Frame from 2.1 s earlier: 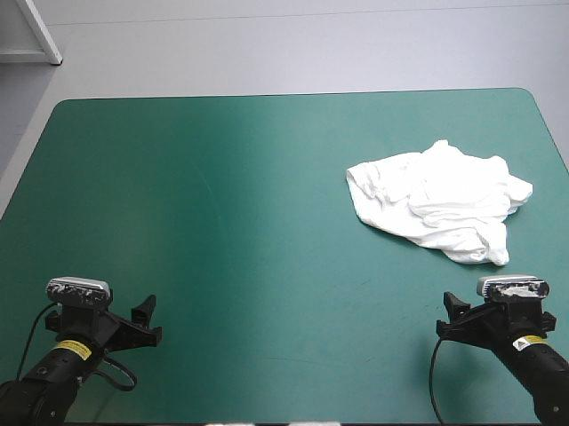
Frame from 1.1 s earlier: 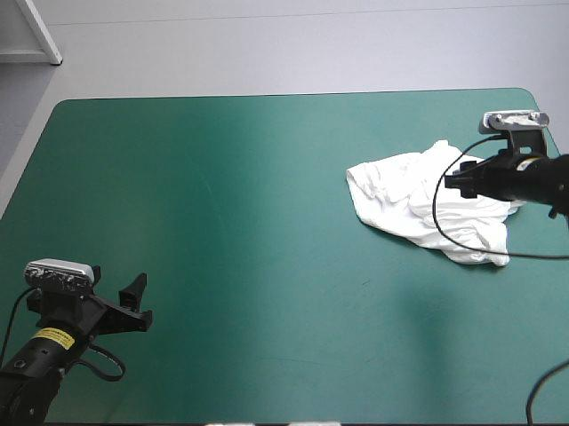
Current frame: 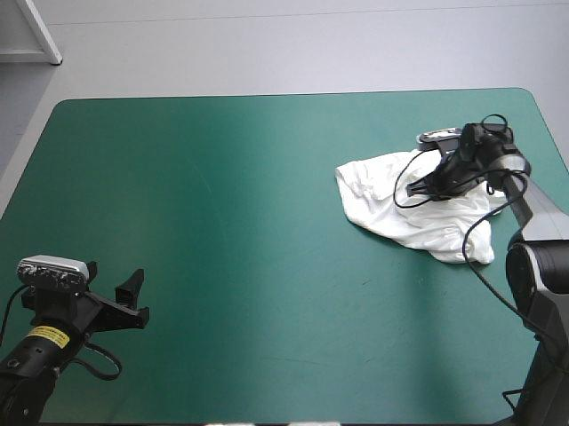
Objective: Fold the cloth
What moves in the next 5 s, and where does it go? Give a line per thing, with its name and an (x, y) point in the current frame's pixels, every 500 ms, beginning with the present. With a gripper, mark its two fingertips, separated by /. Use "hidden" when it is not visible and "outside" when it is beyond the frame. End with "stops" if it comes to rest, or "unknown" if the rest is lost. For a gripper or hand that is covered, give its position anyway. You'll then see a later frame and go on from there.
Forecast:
white T-shirt: (424, 201) (314, 229) (292, 239) (284, 243) (284, 243) (284, 243) (284, 243) (284, 243) (284, 243) (284, 243) (284, 233)
left gripper: (92, 262)/(140, 270) (92, 261)/(140, 269) (94, 264)/(141, 273) (112, 257)/(151, 268) (142, 242)/(169, 256) (166, 233)/(184, 247) (180, 233)/(193, 244) (194, 233)/(202, 242) (197, 236)/(201, 240) (197, 236)/(201, 240) (198, 203)/(202, 207)
right gripper: (434, 193)/(437, 189) (324, 218)/(329, 216) (302, 235)/(317, 220) (317, 258)/(329, 235) (356, 287)/(354, 259) (380, 307)/(369, 276) (375, 312)/(365, 282) (370, 317)/(360, 287) (352, 308)/(346, 284) (346, 295)/(347, 289) (350, 255)/(352, 250)

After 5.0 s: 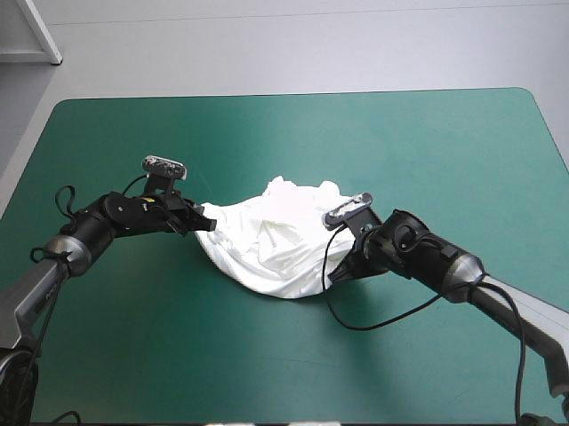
white T-shirt: (283, 237) (295, 177) (290, 94) (285, 130) (269, 177) (282, 195) (285, 191) stops
left gripper: (199, 209)/(203, 214) (181, 107)/(185, 112) outside (20, 0)/(25, 4) (101, 87)/(106, 93) (161, 137)/(164, 142) (179, 120)/(183, 124) (154, 130)/(179, 134) (157, 134)/(178, 138) (176, 133)/(194, 137) (187, 140)/(199, 144)
right gripper: (349, 263)/(350, 257) (372, 140)/(375, 134) (453, 7)/(457, 1) (462, 18)/(466, 11) (374, 88)/(379, 82) (342, 114)/(346, 110) (324, 110)/(329, 107) (346, 143)/(355, 122) (361, 202)/(359, 176) (349, 237)/(349, 214) (340, 241)/(341, 219)

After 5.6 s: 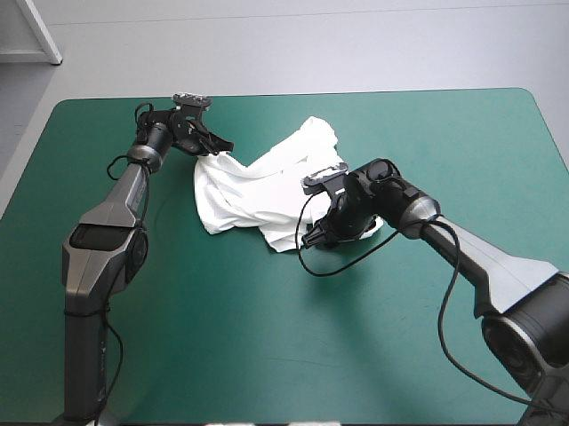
white T-shirt: (286, 189) (286, 189) (286, 189) (291, 161) (295, 133) (292, 130) (278, 169) (263, 208) (253, 233) stops
left gripper: (201, 149)/(205, 152) (201, 149)/(205, 152) (200, 148)/(205, 151) (140, 94)/(145, 98) (79, 41)/(85, 45) (56, 20)/(62, 24) (96, 56)/(102, 60) (136, 93)/(142, 96) (168, 118)/(175, 121) (185, 121)/(194, 123) (149, 103)/(175, 109)
right gripper: (329, 245)/(331, 225) (326, 242)/(328, 231) (331, 231)/(332, 227) (390, 145)/(393, 141) (449, 58)/(453, 55) (472, 16)/(477, 14) (431, 54)/(435, 52) (390, 92)/(394, 90) (361, 117)/(368, 115) (358, 120)/(371, 118) (376, 109)/(388, 91)

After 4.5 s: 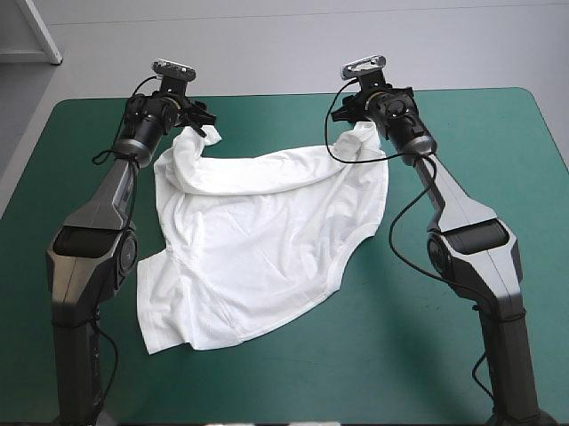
left gripper: (186, 122)/(195, 123) (147, 103)/(173, 109) (145, 111)/(169, 119) (159, 180)/(181, 190) (174, 264)/(196, 275) (183, 321)/(203, 333) (184, 322)/(196, 329) (183, 324)/(189, 327) (168, 331)/(186, 337) (159, 333)/(182, 341) (161, 324)/(176, 330)
right gripper: (357, 120)/(371, 118) (377, 108)/(389, 89) (393, 128)/(394, 102) (397, 151)/(396, 124) (399, 172)/(397, 146) (399, 186)/(397, 161) (396, 187)/(394, 163) (394, 188)/(391, 164) stops

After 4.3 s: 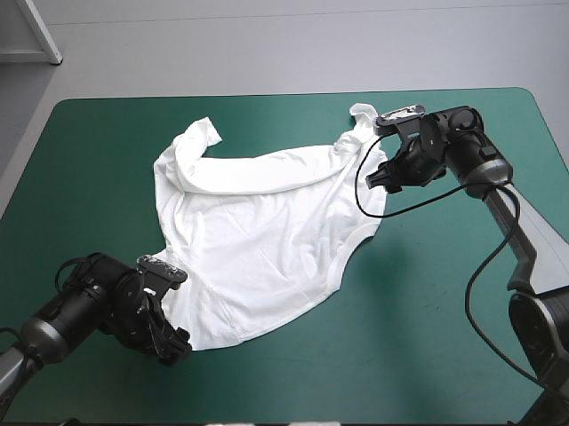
white T-shirt: (253, 233) (255, 231) (256, 228) (257, 227) (256, 229) (256, 230) (257, 228) (260, 195) (266, 137) (245, 134) (260, 203)
left gripper: (158, 335)/(184, 344) (160, 327)/(178, 334) (162, 318)/(173, 323) (163, 310)/(167, 313) (158, 306)/(163, 310) (155, 300)/(160, 304) (154, 291)/(158, 294) (121, 217)/(126, 221) (57, 109)/(62, 113) outside outside
right gripper: (392, 191)/(389, 167) (392, 190)/(390, 166) (393, 190)/(390, 166) (391, 186)/(389, 162) (384, 169)/(384, 149) (380, 161)/(381, 144) (380, 166)/(381, 155) (387, 119)/(390, 115) (405, 40)/(409, 37) outside outside

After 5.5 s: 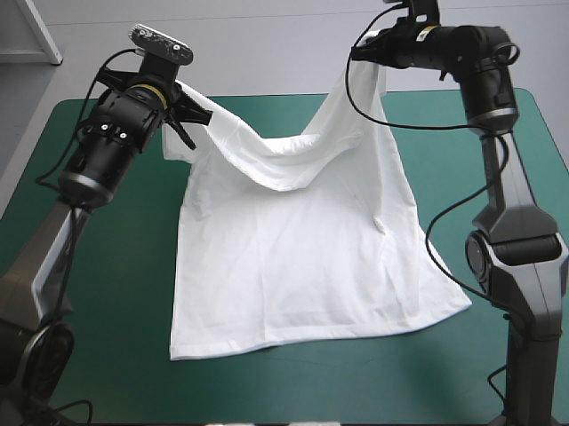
left gripper: (173, 85)/(179, 89) (206, 108)/(211, 110) (209, 108)/(224, 112) (175, 96)/(204, 101) (152, 123)/(175, 127) (163, 198)/(185, 206) (166, 289)/(187, 298) (178, 311)/(190, 316) (186, 326)/(191, 329) (182, 324)/(186, 327) (177, 322)/(181, 325)
right gripper: (369, 43)/(373, 40) (363, 74)/(367, 73) (362, 74)/(376, 72) (365, 76)/(387, 66) (383, 103)/(385, 78) (412, 169)/(410, 141) (432, 228)/(429, 199) (443, 240)/(438, 210) (450, 251)/(445, 224) (446, 262)/(444, 244) (443, 273)/(443, 264)

